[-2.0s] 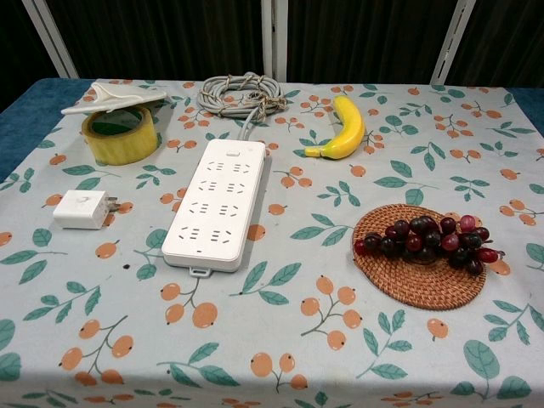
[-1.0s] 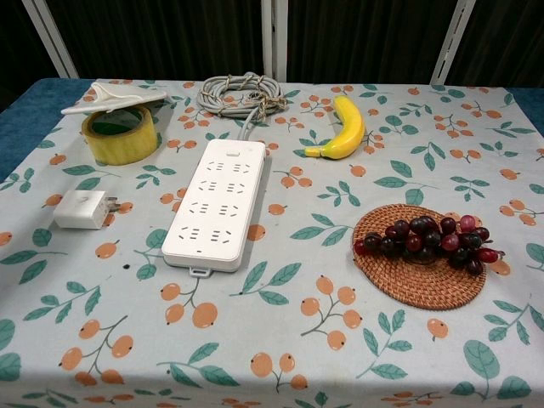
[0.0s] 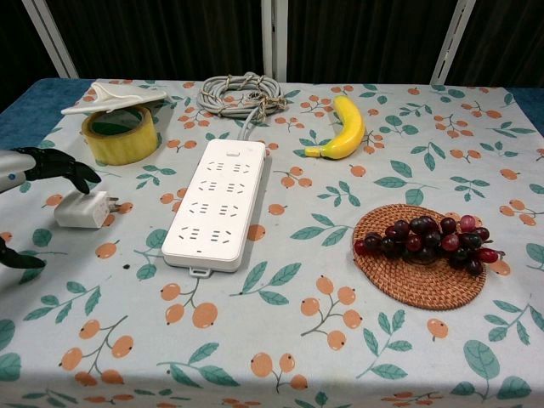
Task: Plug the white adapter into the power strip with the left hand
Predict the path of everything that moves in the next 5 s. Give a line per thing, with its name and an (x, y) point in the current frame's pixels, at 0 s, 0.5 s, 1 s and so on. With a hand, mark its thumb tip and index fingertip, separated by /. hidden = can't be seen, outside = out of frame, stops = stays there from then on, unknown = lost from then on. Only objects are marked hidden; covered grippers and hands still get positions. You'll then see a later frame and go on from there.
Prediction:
white adapter: (83, 209) (83, 198) (81, 196) (81, 195) (77, 192) (74, 188) (45, 181) (27, 190) (51, 194) (60, 196) (61, 196)
left robot hand: (43, 264)/(99, 180) (48, 254)/(99, 178) (62, 227)/(95, 157) (79, 216)/(97, 156) (62, 204)/(76, 156) (68, 197)/(79, 169) (36, 191)/(49, 164) (12, 198)/(34, 174) (36, 204)/(62, 180) (51, 212)/(91, 181) (54, 221)/(115, 161)

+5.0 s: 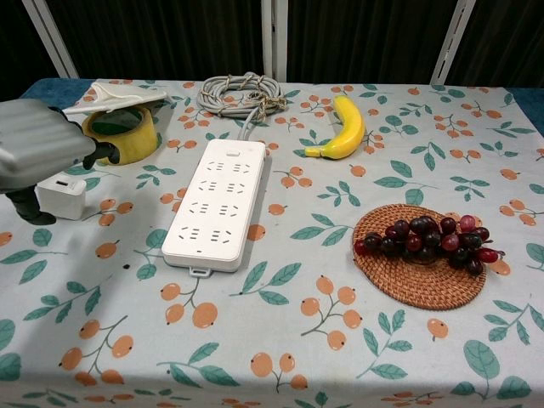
white adapter: (61, 196) (61, 196) (61, 196) (64, 193) (89, 173) (161, 140) (203, 146) (219, 157) (218, 161) stops
left robot hand: (54, 221)/(115, 161) (62, 209)/(87, 162) (59, 212)/(76, 178) (61, 209)/(77, 175) (91, 185)/(98, 152) (162, 151)/(166, 116) (204, 157)/(207, 124) (220, 169)/(224, 136) (219, 172)/(224, 140) (218, 173)/(223, 142) (216, 173)/(221, 143)

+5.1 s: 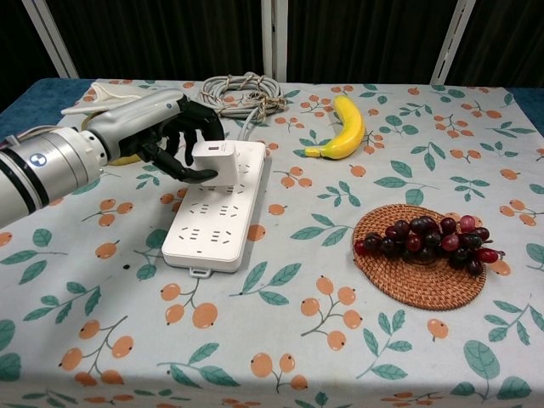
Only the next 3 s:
left robot hand: (216, 173)/(220, 143) (214, 177)/(219, 147) (216, 181)/(223, 150) (214, 186)/(224, 153) (207, 182)/(230, 151) (185, 160)/(215, 131) (136, 122)/(156, 75)

